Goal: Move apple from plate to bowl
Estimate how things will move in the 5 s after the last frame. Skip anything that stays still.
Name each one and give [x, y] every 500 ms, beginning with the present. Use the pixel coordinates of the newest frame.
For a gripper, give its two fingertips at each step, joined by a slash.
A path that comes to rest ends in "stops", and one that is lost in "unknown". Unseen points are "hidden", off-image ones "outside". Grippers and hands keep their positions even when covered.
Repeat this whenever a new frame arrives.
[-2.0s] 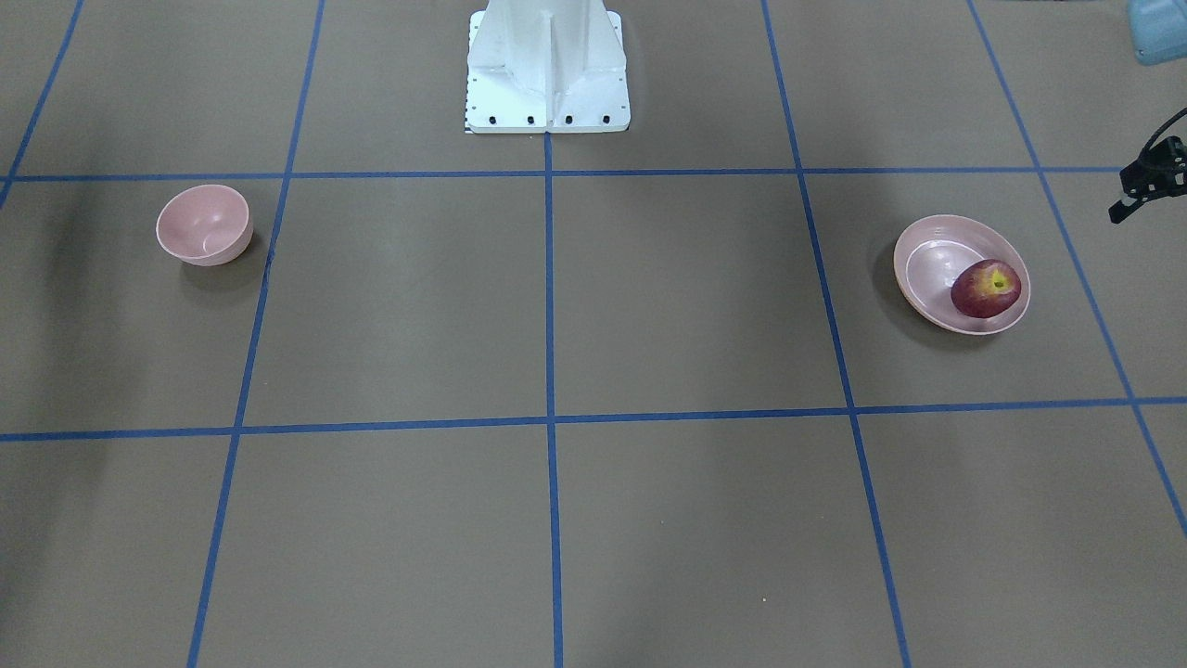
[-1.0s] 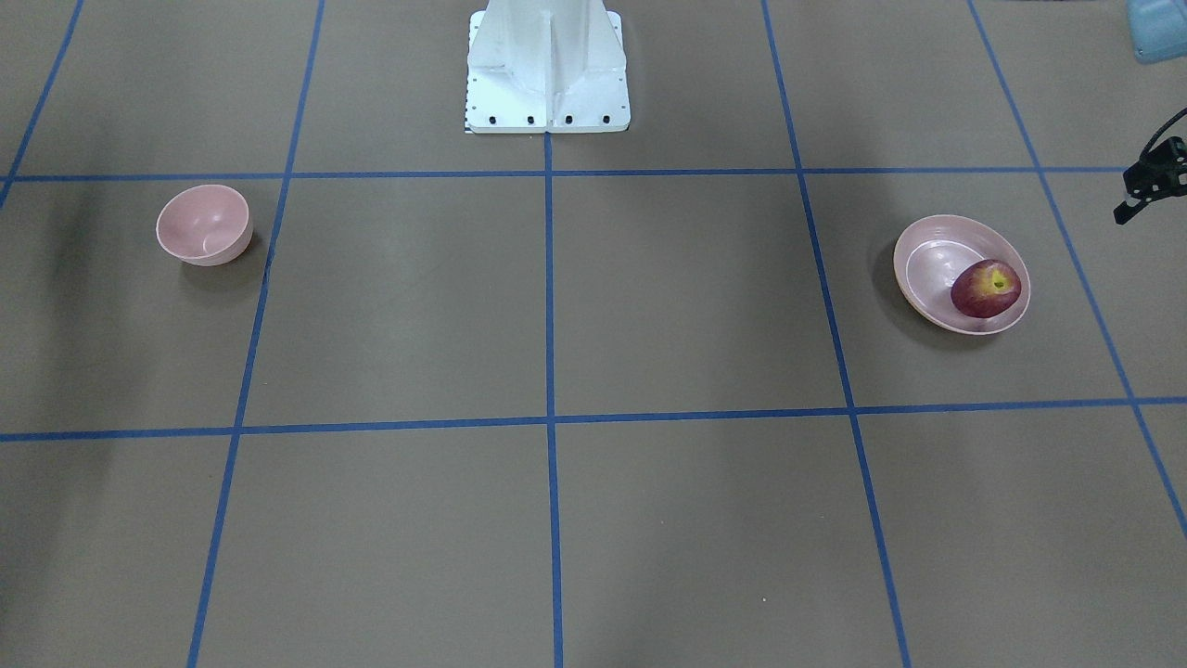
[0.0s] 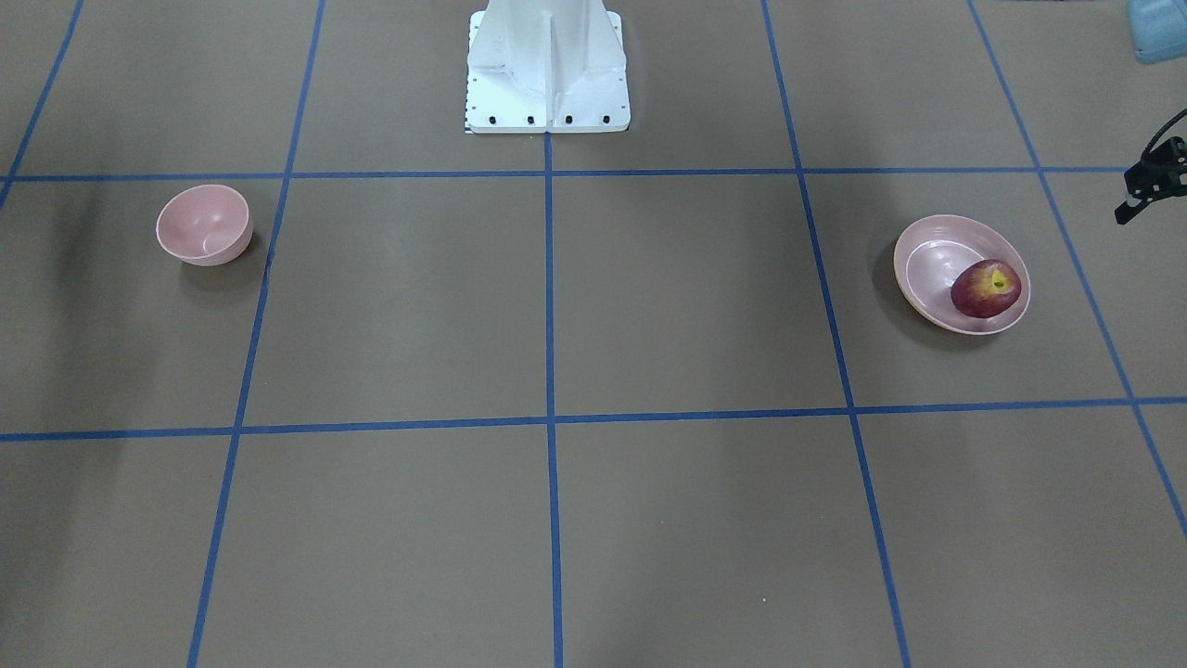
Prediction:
small pink bowl: [204, 225] [204, 225] [204, 225] [204, 225] [204, 225] [204, 225] [204, 225] [205, 223] [210, 216] [240, 232] [323, 293]
robot's right gripper: outside [0, 286]/outside [5, 281]/outside [22, 279]/outside [29, 273]/outside [100, 249]/[32, 267] [181, 230]/[120, 244] [184, 212]/[136, 224] [168, 216]/[163, 217] [210, 240]/[208, 240] [362, 326]/[360, 326]

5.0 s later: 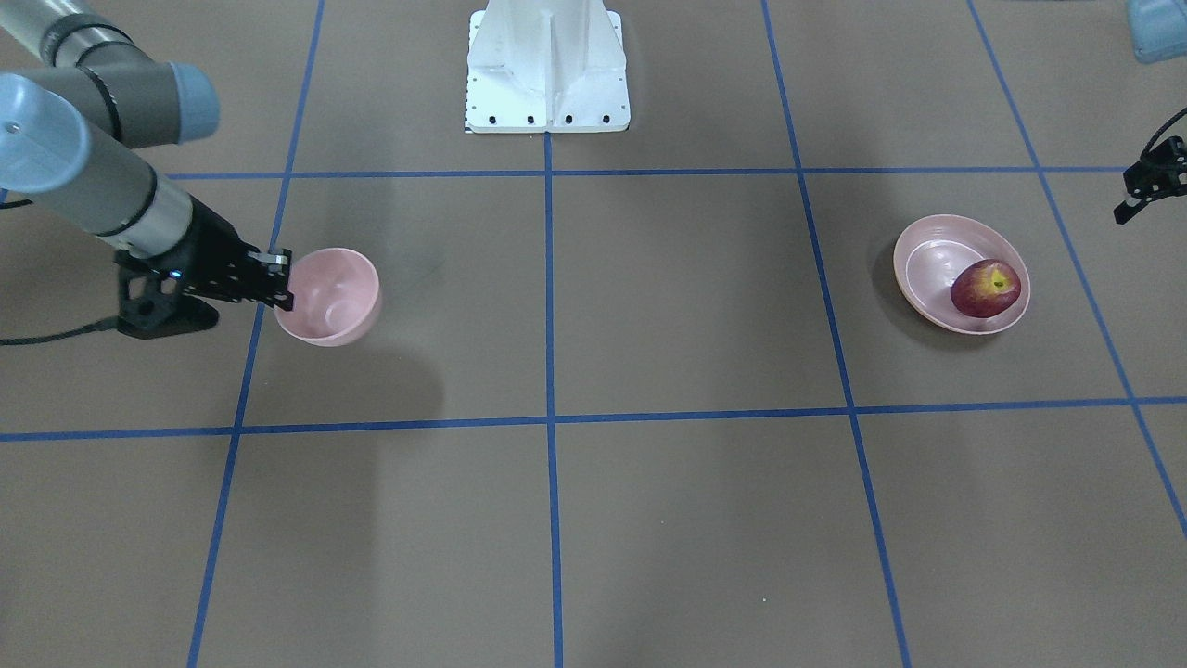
small pink bowl: [328, 297] [521, 368] [545, 379] stops
red apple: [985, 288] [985, 288] [985, 288] [985, 288] [985, 288] [985, 288] [985, 288] [986, 290] [985, 293] [964, 291] [944, 288]
robot's left gripper: outside/[1120, 220] outside/[1118, 221] [1180, 240]/[1107, 222] [1100, 260]/[1030, 243] [1067, 278]/[1001, 265] [1039, 276]/[976, 265] [1030, 280]/[968, 270] [1028, 292]/[966, 283] [1022, 293]/[962, 283] [1008, 296]/[956, 286] [980, 287]/[928, 277]
robot's right gripper: [375, 331]/[373, 331] [493, 367]/[491, 367] [512, 368]/[502, 368] [478, 363]/[418, 359] [373, 351]/[309, 349] [357, 347]/[293, 344] [347, 345]/[284, 342] [341, 339]/[278, 336] [337, 338]/[274, 335] [331, 339]/[268, 336] [278, 318]/[215, 317]

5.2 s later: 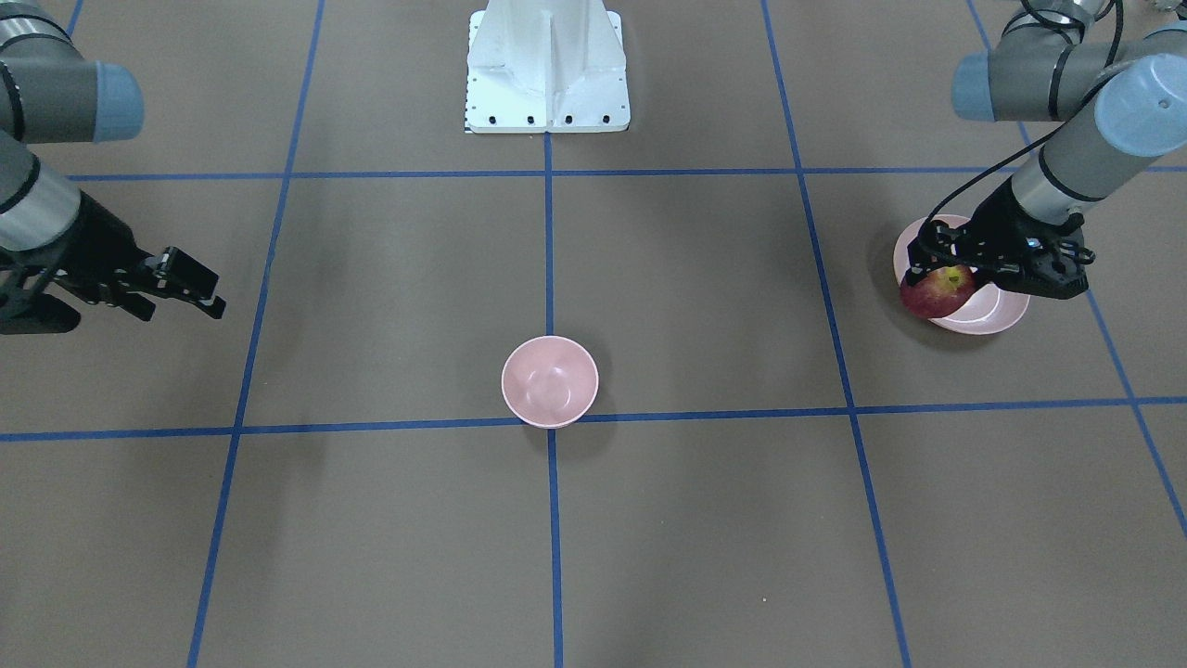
red apple: [937, 288] [791, 294] [670, 310] [604, 347] [543, 380] stops
robot's left gripper: [960, 288]/[908, 279] [826, 286]/[768, 282] [663, 308]/[602, 311] [575, 360]/[513, 366] [574, 364]/[515, 370] [575, 365]/[517, 370] [576, 364]/[518, 370] [577, 364]/[509, 369] [632, 330]/[561, 331] [901, 268]/[825, 257] [1152, 275]/[1077, 256]
robot's right gripper: [223, 305]/[158, 307] [82, 277]/[11, 288] [64, 270]/outside [64, 268]/outside [65, 268]/outside [65, 268]/outside [66, 269]/outside [65, 269]/outside [66, 270]/outside [65, 272]/outside [52, 275]/outside

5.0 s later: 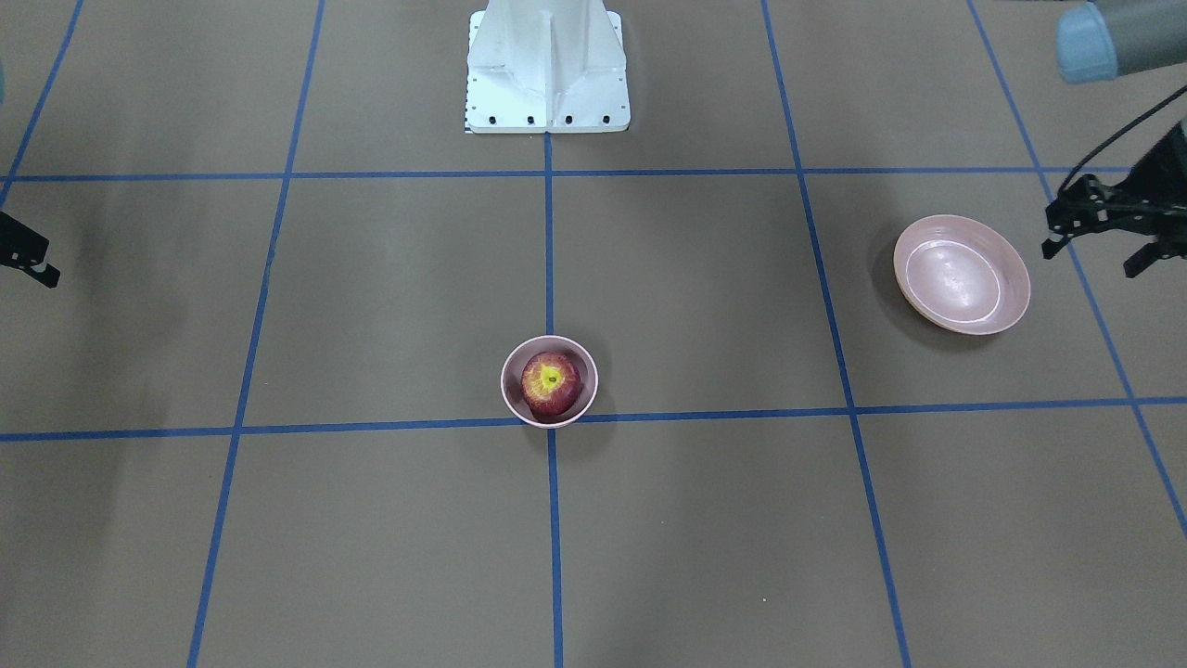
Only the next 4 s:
robot's left gripper: [1159, 276]/[1085, 256] outside/[1129, 261] outside/[1127, 260] outside/[1122, 248] outside/[1119, 235] outside/[1120, 227] stops
robot's right gripper: [48, 275]/outside [12, 275]/outside stops

